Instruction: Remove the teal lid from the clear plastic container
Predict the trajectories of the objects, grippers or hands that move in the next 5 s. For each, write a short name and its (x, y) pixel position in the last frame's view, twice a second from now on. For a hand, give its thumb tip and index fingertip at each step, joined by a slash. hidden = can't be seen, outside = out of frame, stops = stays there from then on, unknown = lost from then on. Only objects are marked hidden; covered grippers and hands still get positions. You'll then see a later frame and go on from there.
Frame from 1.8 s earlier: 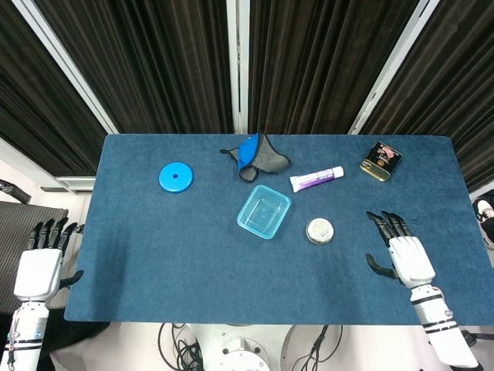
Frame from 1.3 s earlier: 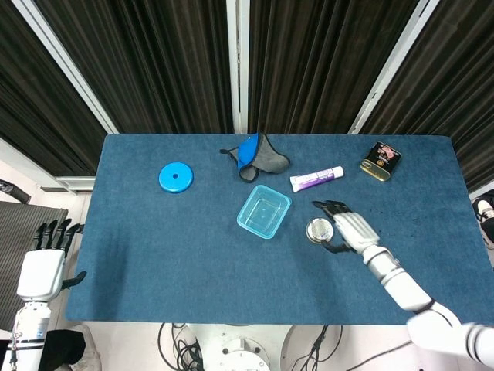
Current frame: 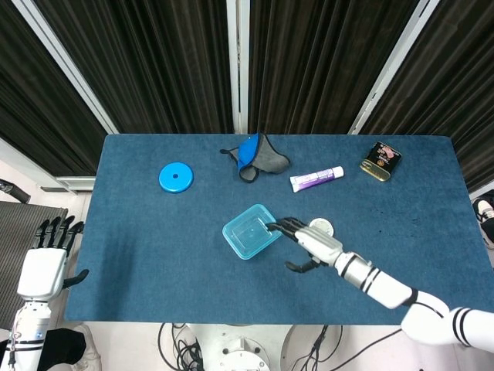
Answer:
teal lid: (252, 231) (252, 231) (257, 239) (263, 248) (264, 250) (264, 250) (264, 250) (264, 250) (266, 247) (264, 243) (253, 227)
clear plastic container: (252, 232) (252, 232) (257, 239) (263, 249) (264, 250) (264, 250) (264, 250) (264, 250) (266, 248) (264, 244) (253, 228)
left robot hand: (88, 271)/(83, 223) (87, 273)/(81, 225) (91, 269)/(87, 221) (115, 266)/(121, 218) (169, 270)/(190, 227) (219, 274)/(253, 235) (230, 268)/(265, 228) (238, 268)/(272, 229) (240, 263)/(268, 222) (239, 260)/(264, 218) (231, 248)/(249, 205)
right robot hand: (286, 264)/(266, 225) (258, 221)/(245, 204) (264, 223)/(253, 213) (284, 241)/(273, 226) (297, 233)/(288, 202) (307, 223)/(300, 176) (309, 230)/(302, 183) (310, 235)/(302, 190) (306, 242)/(296, 198) (301, 249)/(290, 206) (286, 255)/(273, 216)

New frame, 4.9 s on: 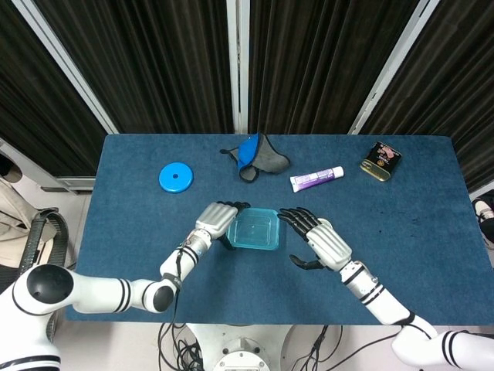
teal lid: (253, 228) (252, 226) (251, 226) (251, 226) (252, 224) (252, 224) (253, 224) (254, 223) (257, 223) (265, 219) (294, 216)
clear plastic container: (253, 229) (252, 227) (251, 226) (251, 226) (252, 225) (252, 225) (252, 225) (254, 226) (256, 226) (266, 229) (284, 230)
small round white tin: (320, 231) (320, 231) (320, 231) (320, 231) (320, 231) (320, 231) (320, 231) (320, 231) (320, 231) hidden (331, 233)
left robot hand: (232, 248)/(249, 206) (230, 247)/(246, 204) (231, 247)/(246, 204) (231, 247)/(246, 204) (231, 246)/(247, 203) (232, 246)/(247, 203) (233, 246)/(249, 203) (234, 247)/(251, 202) (231, 245)/(246, 198) (213, 234)/(223, 185) (178, 217)/(177, 167)
right robot hand: (290, 256)/(278, 216) (274, 254)/(260, 216) (272, 250)/(259, 212) (271, 247)/(259, 209) (273, 245)/(259, 207) (273, 245)/(261, 205) (273, 243)/(262, 212) (274, 241)/(263, 227) (276, 237)/(265, 228) (283, 229)/(273, 223) (308, 213)/(298, 210)

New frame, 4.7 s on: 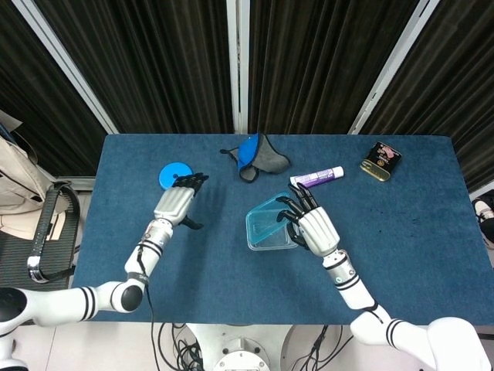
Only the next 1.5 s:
teal lid: (269, 218) (316, 214) (342, 207) (354, 196)
clear plastic container: (272, 230) (296, 229) stops
left robot hand: (202, 226)/(208, 177) (157, 209)/(151, 158) (125, 214)/(112, 165) (113, 219)/(97, 175)
right robot hand: (289, 224)/(278, 220) (324, 202)/(316, 202) (354, 188)/(347, 188) (359, 186)/(360, 169)

